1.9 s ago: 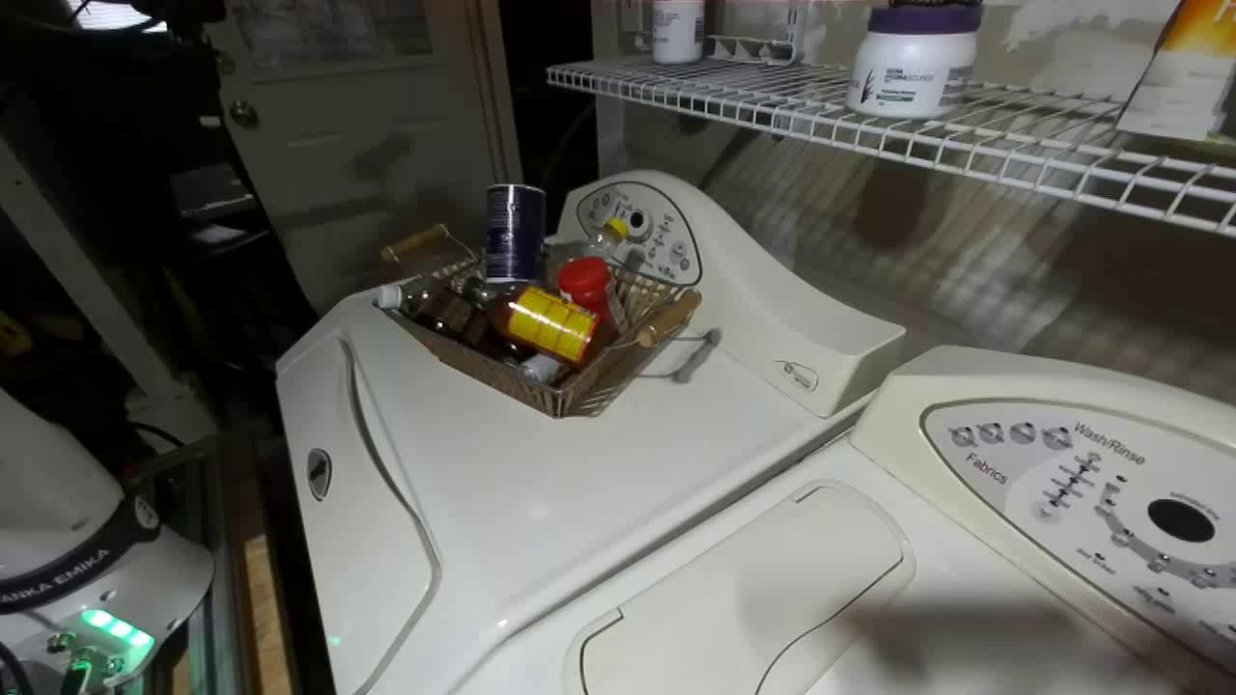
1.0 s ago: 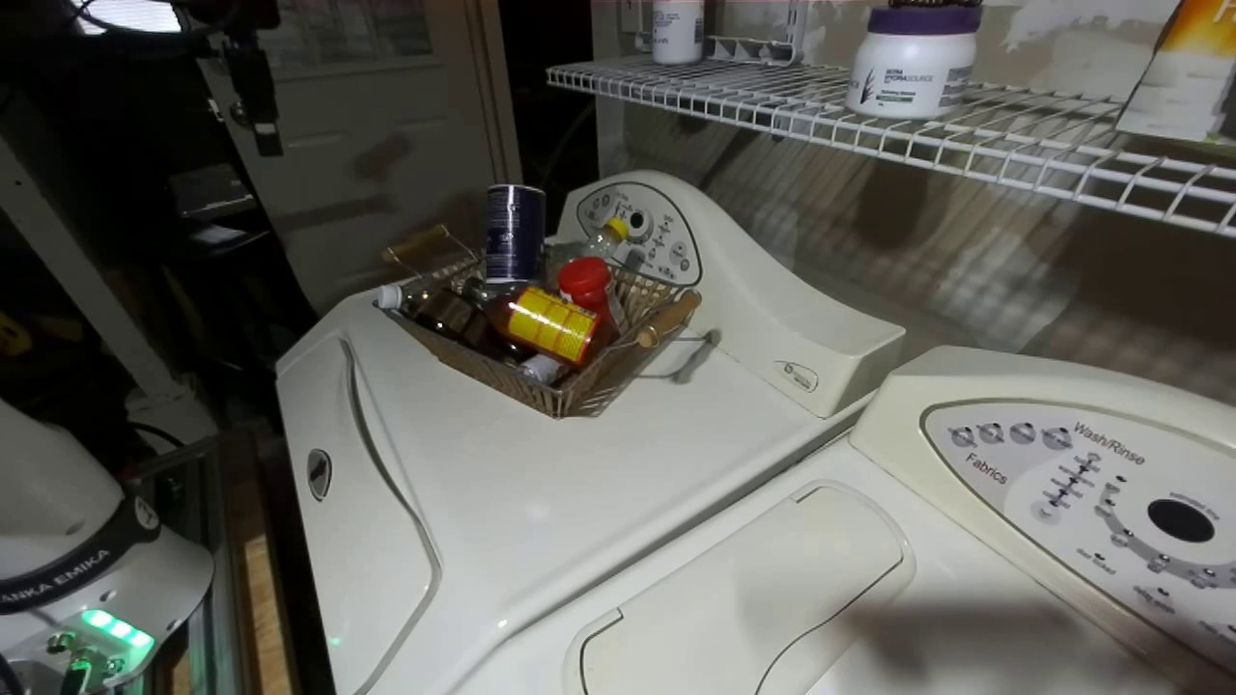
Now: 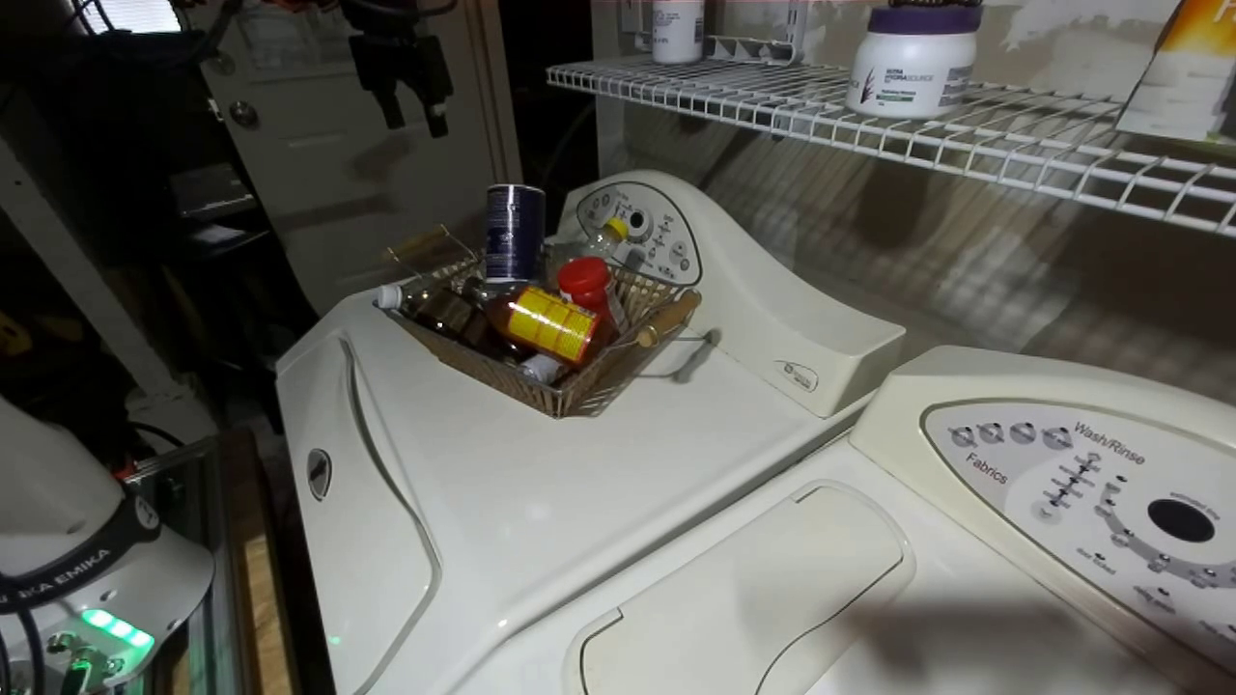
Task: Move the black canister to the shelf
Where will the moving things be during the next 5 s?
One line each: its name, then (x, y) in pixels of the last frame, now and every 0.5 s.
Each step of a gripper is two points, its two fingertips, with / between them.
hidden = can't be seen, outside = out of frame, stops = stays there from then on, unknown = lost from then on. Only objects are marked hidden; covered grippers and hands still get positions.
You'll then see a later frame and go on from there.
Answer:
dark navy-black canister: (514, 234) (514, 234) (514, 234) (514, 234) (512, 234) (510, 234) (510, 231) (508, 215) (499, 164) (501, 75) (518, 37)
gripper: (440, 135)/(400, 128) (482, 141)/(437, 137) (522, 168)/(473, 168) (528, 197)/(478, 192) (528, 205)/(477, 199) (536, 210)/(485, 204) (536, 214)/(489, 206) (532, 195)/(484, 189) (521, 136)/(475, 129) (513, 36)/(468, 34) outside

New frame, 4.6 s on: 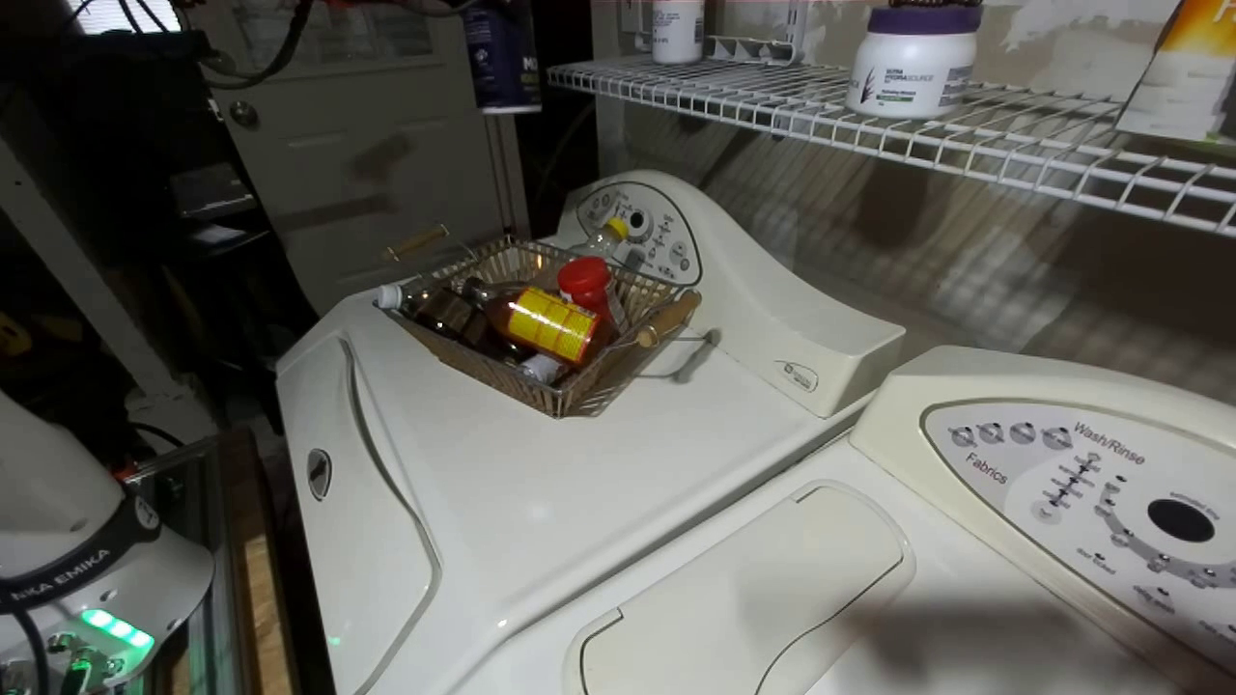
dark navy-black canister: (502, 56) (521, 33) (541, 9) (579, 0) (623, 0) (653, 3) (678, 17) (684, 24) stops
gripper: (515, 12)/(470, 12) outside outside outside outside outside outside outside outside outside outside

